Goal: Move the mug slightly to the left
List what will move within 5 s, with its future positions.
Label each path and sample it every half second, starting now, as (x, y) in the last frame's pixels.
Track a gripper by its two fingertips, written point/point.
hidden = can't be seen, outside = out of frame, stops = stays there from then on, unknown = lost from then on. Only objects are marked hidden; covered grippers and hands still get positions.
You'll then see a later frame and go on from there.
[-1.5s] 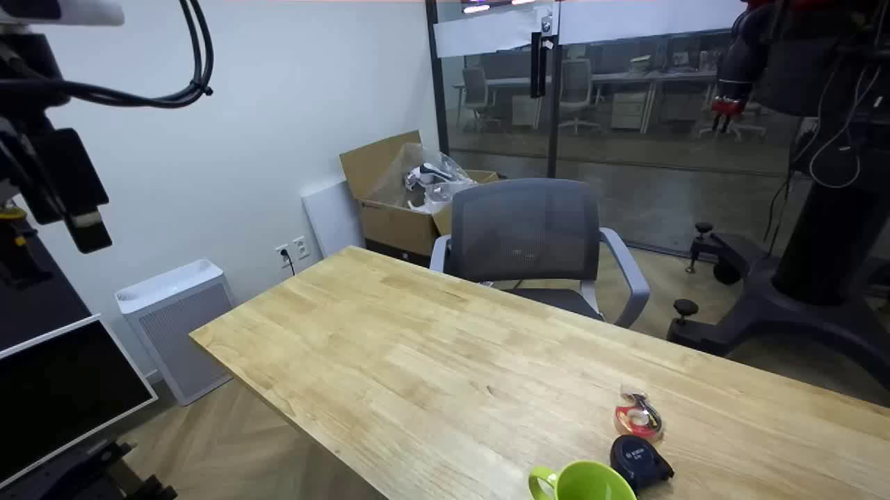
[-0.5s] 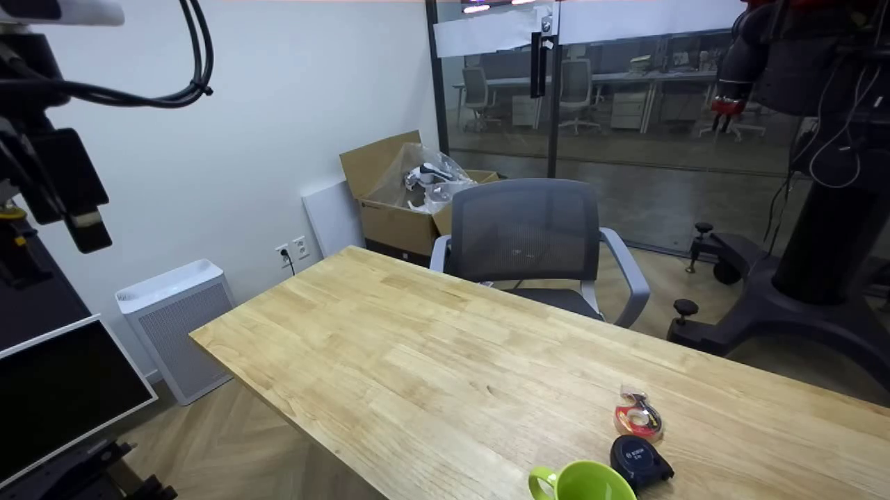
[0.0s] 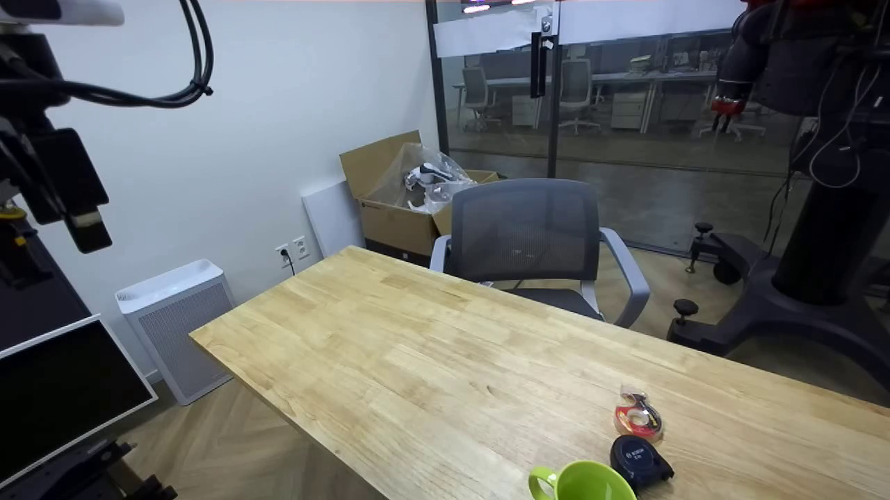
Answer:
gripper: (95, 247)/(55, 222) (95, 247)/(55, 222) (103, 245)/(61, 221) (212, 221)/(165, 203) (325, 225)/(272, 207) (409, 250)/(350, 223) (428, 265)/(368, 233) (427, 265)/(368, 234) (427, 265)/(368, 234) (436, 292)/(378, 258) (489, 365)/(428, 324)

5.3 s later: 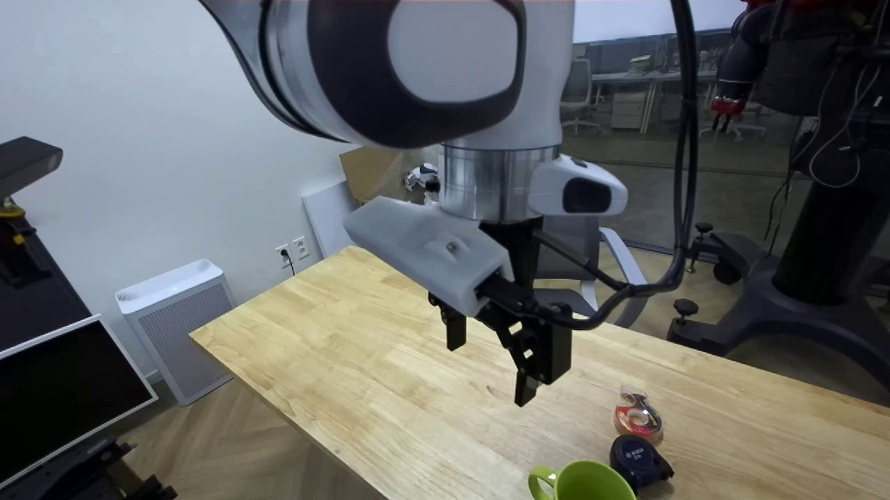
gripper: (522, 398)/(459, 350) (537, 416)/(480, 361) (554, 401)/(499, 349) (541, 394)/(490, 342) (540, 394)/(488, 342) (546, 422)/(494, 368) outside/(523, 453) outside/(544, 458) outside/(550, 450) outside/(548, 452) (578, 491)/(560, 471)

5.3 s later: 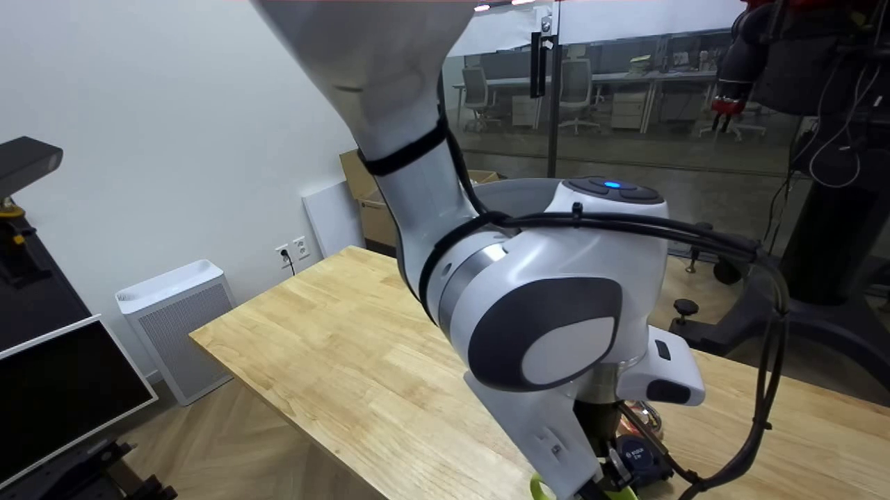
green mug: (588, 499) (590, 499) (590, 499) (578, 486) (523, 421) (503, 403) (486, 423) stops
gripper: (573, 485)/(568, 479) (575, 489)/(570, 483) (575, 489)/(570, 483) (574, 487)/(569, 481) (507, 386)/(503, 382) (490, 374)/(486, 370) (472, 396)/(469, 392) (472, 400)/(468, 396) (492, 415)/(470, 394) (509, 387)/(472, 358) (505, 351)/(467, 326)

